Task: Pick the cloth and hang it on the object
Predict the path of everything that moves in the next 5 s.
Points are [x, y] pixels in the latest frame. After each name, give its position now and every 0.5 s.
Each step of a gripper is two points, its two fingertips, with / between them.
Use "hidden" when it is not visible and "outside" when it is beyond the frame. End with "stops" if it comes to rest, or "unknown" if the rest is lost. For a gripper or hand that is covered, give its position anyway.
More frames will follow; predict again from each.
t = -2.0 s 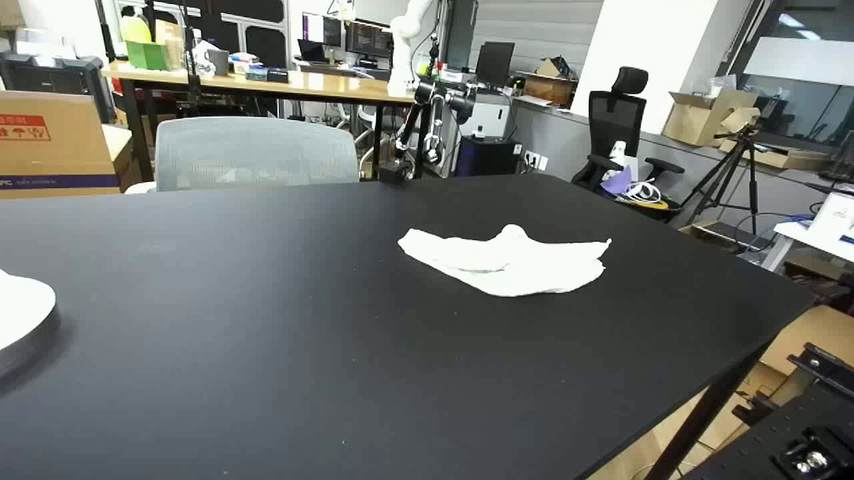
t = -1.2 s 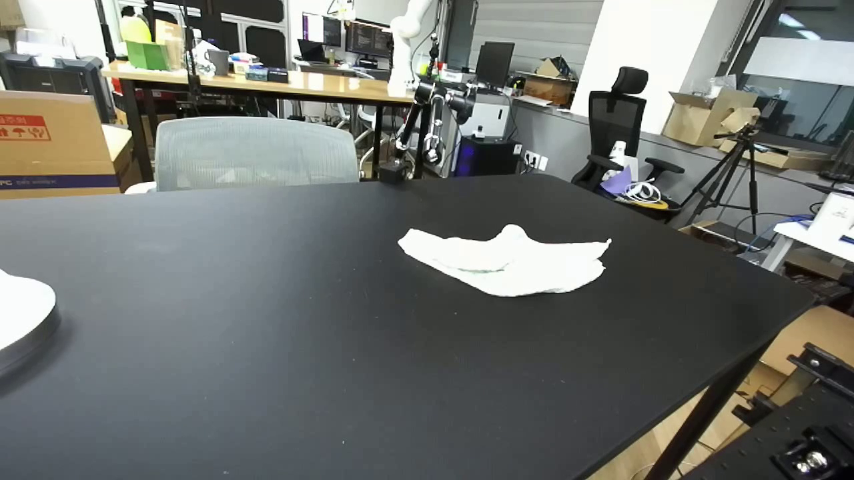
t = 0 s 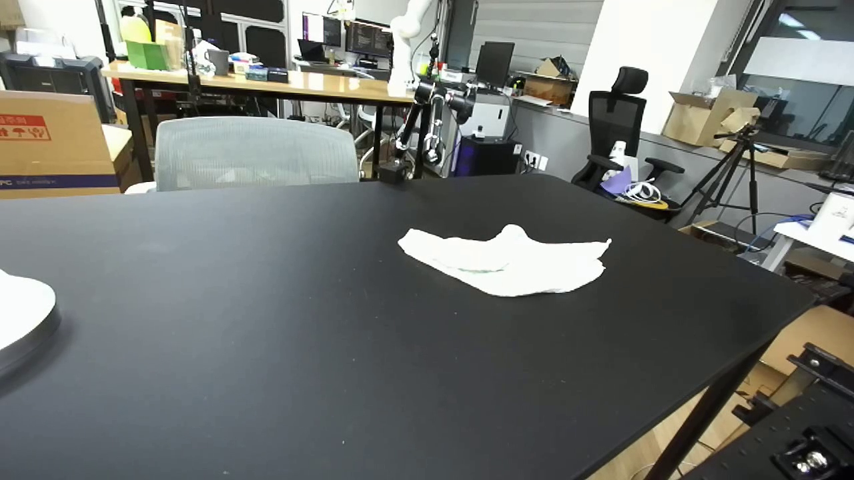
gripper: outside outside [639, 46]/[605, 69] [621, 76]/[596, 97] [572, 138]/[540, 151] [559, 155]/[522, 164] [556, 155]/[520, 164] [540, 175]/[505, 189] [540, 185]/[506, 200] [541, 214]/[510, 233] [518, 234]/[496, 248]

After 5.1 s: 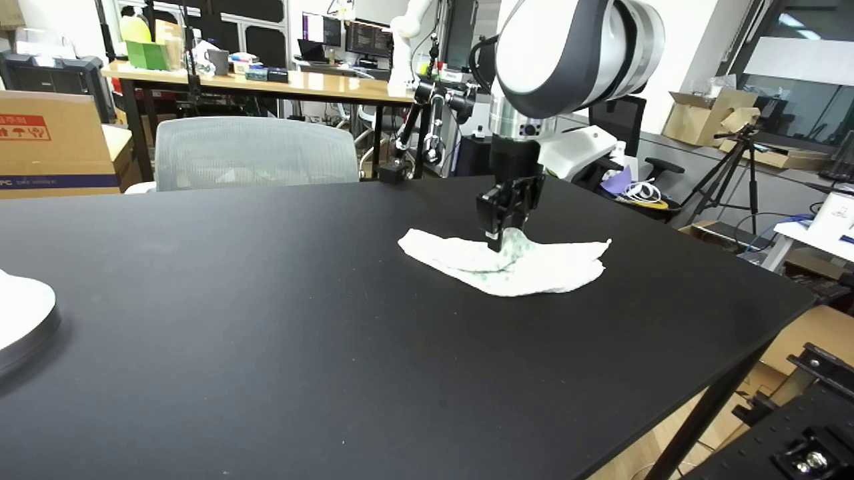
white cloth with green pattern: [507, 261] [507, 259] [504, 245] [483, 209] [461, 169] [448, 133] [437, 143] [433, 156] [427, 156] [424, 170] [424, 182]
gripper: [515, 234]/[495, 248] [499, 227]/[495, 229] [495, 182]/[494, 182] [484, 97]/[483, 97] [451, 15]/[450, 15] outside [418, 18]/[417, 18] [402, 42]/[402, 42] [368, 45]/[367, 45] [354, 93]/[353, 93] [354, 134]/[353, 134]

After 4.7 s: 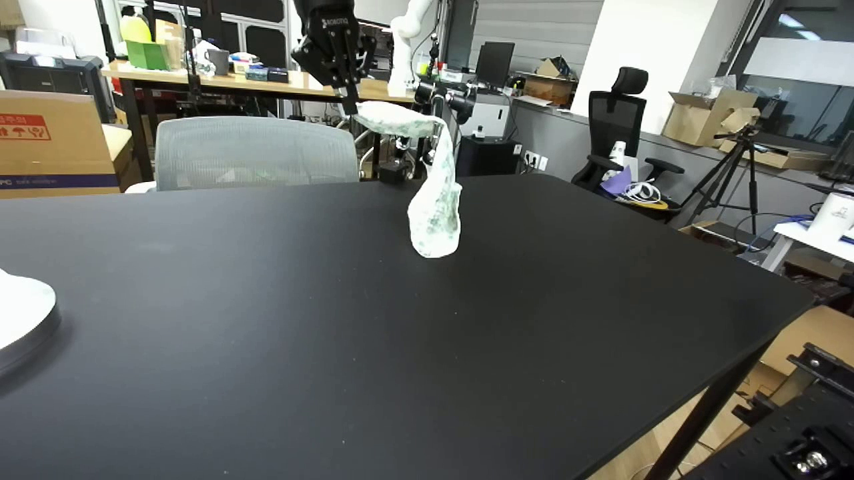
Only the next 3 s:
gripper: [354, 114]/[353, 115] [353, 152]/[352, 152] [352, 183]/[352, 184] [355, 191]/[354, 192] [362, 187]/[339, 198] [364, 167]/[322, 186] [355, 132]/[314, 147]

